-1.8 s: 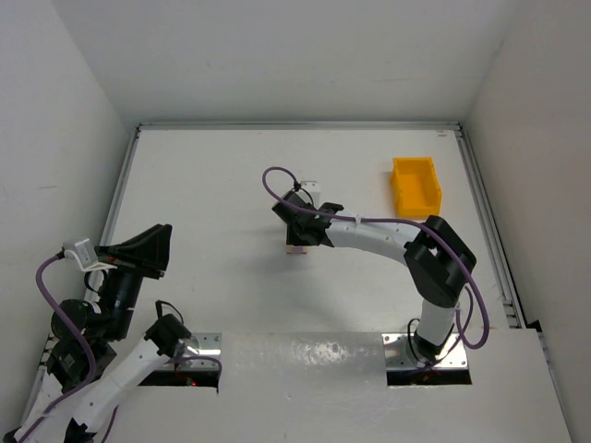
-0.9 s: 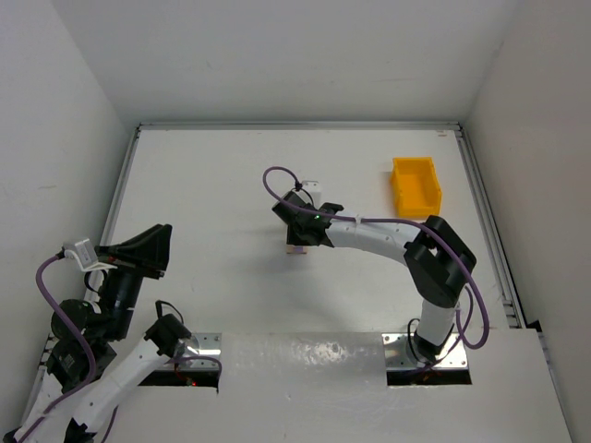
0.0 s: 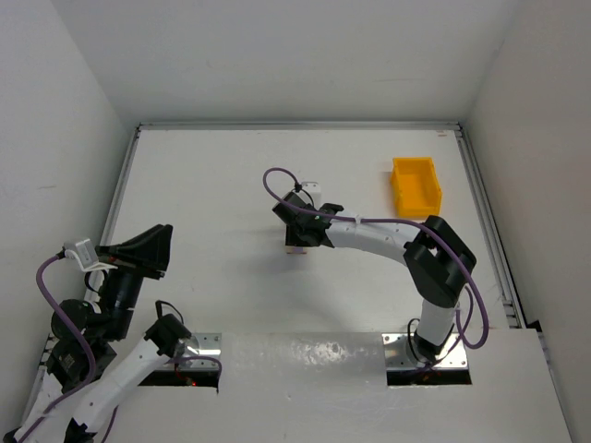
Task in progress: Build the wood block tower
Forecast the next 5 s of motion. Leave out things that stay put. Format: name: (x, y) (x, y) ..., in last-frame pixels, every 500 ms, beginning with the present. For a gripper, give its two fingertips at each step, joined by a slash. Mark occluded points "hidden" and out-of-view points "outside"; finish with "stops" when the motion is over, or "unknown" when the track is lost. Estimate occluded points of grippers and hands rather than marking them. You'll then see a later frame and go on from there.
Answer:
brown wooden block: hidden hidden hidden hidden (294, 221) (294, 221) (302, 217) (314, 206) stops
small orange wooden figure: hidden hidden hidden hidden (316, 217) (316, 217) (316, 217) hidden hidden hidden (336, 200)
robot's left gripper: (167, 221)/(171, 222) (167, 222)/(172, 222) (167, 222)/(172, 222) (178, 217)/(184, 217) (183, 210)/(188, 209) (184, 207)/(190, 207) (185, 206)/(190, 206) (188, 206)/(194, 205) (191, 205)/(196, 205) stops
robot's right gripper: (294, 237)/(305, 237) (293, 237)/(306, 238) (292, 236)/(306, 236) (299, 211)/(299, 211) (296, 214)/(296, 214) (287, 219)/(291, 218) (293, 226)/(297, 225) (313, 221)/(327, 217) (306, 215)/(328, 211) (309, 207)/(330, 205) (310, 205)/(327, 203)

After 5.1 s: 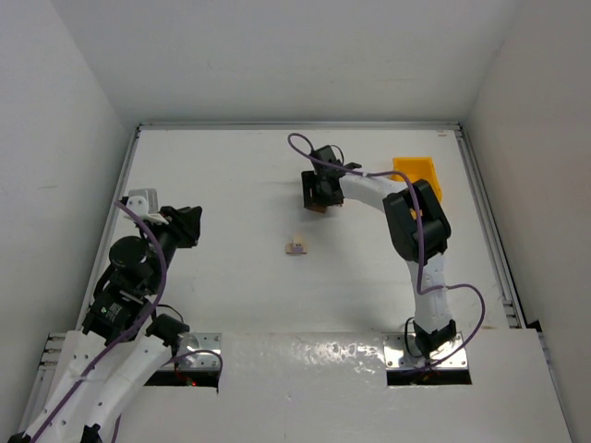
brown wooden block: (318, 208) (317, 211) (330, 229) (328, 237) (323, 237) stops
robot's right gripper: (309, 205)/(326, 203) (306, 207)/(324, 204) (321, 230)/(339, 226) (315, 238)/(333, 232) stops

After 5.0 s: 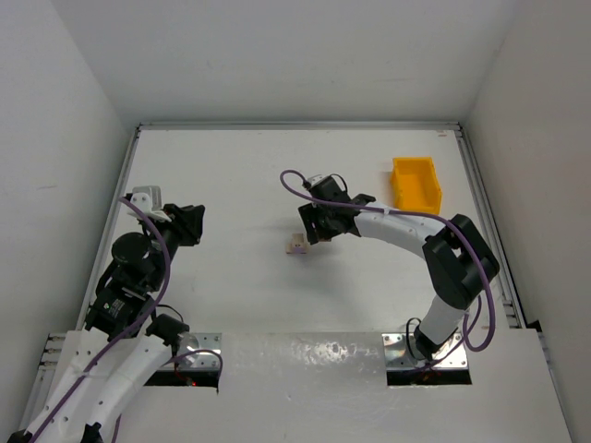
brown wooden block: (321, 236) hidden hidden (297, 230) (297, 231) (297, 233) stops
robot's right gripper: (312, 237)/(329, 230) (305, 223)/(324, 215) (287, 228)/(306, 221) (287, 231)/(306, 223) (286, 232)/(305, 225) (287, 236)/(306, 228) stops

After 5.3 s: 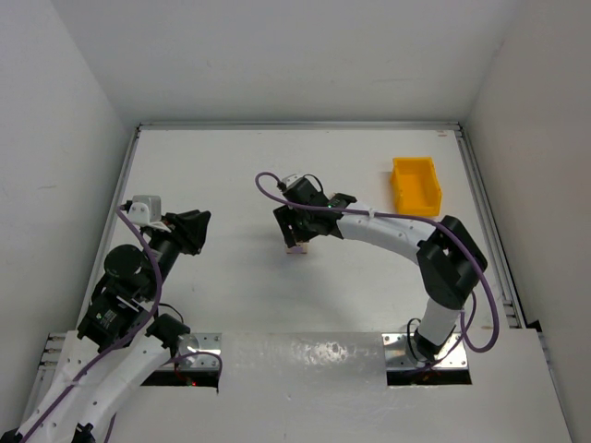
small orange wooden figure: (336, 200) (336, 200) (336, 200) hidden (336, 200) (336, 200) (336, 200) (335, 211) (334, 222) (334, 234) (329, 237)
robot's left gripper: (203, 209)/(209, 210) (203, 209)/(209, 210) (203, 209)/(208, 210) (202, 209)/(208, 210) (201, 207)/(206, 207) (196, 203)/(201, 203) (193, 201)/(197, 201) (207, 199)/(215, 200) (232, 192)/(241, 199) (310, 238)/(321, 256) (308, 222)/(325, 242)
robot's right gripper: (288, 239)/(307, 230) (285, 237)/(307, 227) (284, 236)/(308, 225) (292, 215)/(318, 205) (339, 208)/(346, 205) (339, 206)/(349, 200) (335, 200)/(340, 197) (337, 218)/(342, 216) (325, 237)/(325, 238) (335, 238)/(332, 238) (331, 238)/(328, 241)

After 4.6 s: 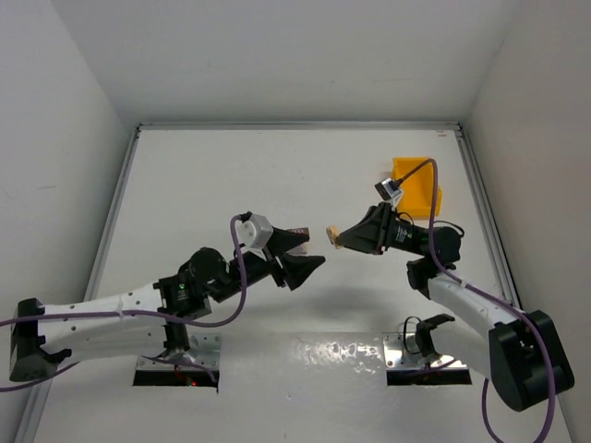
small orange wooden figure: (333, 236) (328, 237) (325, 245) (319, 274) (340, 283) (340, 281) (341, 281) (340, 280) (334, 280) (312, 267) (308, 261)
robot's left gripper: (309, 236)/(322, 253) (308, 221)/(325, 242) (303, 212)/(306, 214) (288, 220)/(304, 227) (265, 222)/(281, 226) (265, 223)/(281, 228) (265, 223)/(281, 227) (265, 223)/(281, 227) (271, 227)/(285, 234) (286, 238)/(296, 252) (293, 234)/(302, 254)
robot's right gripper: (335, 239)/(332, 239) (330, 238)/(328, 241) (326, 244)/(324, 245) (317, 270)/(319, 267) (341, 288)/(347, 286) (339, 280)/(356, 274) (346, 289)/(356, 284) (345, 281)/(348, 279) (336, 291)/(337, 290) (312, 278)/(313, 277) (311, 266)/(311, 265)

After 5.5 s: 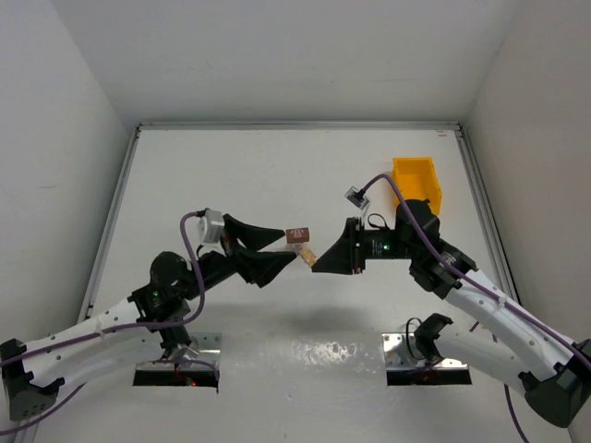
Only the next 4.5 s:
robot's left gripper: (287, 232)/(296, 250) (311, 236)/(316, 265) (321, 242)/(322, 268) (320, 248)/(320, 274) (319, 257)/(319, 272) (320, 262)/(320, 271) (305, 244)/(306, 246) (298, 249)/(299, 251) (298, 251)/(299, 252) (303, 249)/(304, 251)
robot's right gripper: (312, 265)/(312, 265) (311, 257)/(311, 256) (314, 263)/(314, 262) (315, 267)/(315, 266) (320, 272)/(320, 271) (322, 274)/(322, 273) (324, 265)/(330, 254) (323, 253)/(325, 247) (311, 249)/(315, 230) (315, 258)/(316, 238)

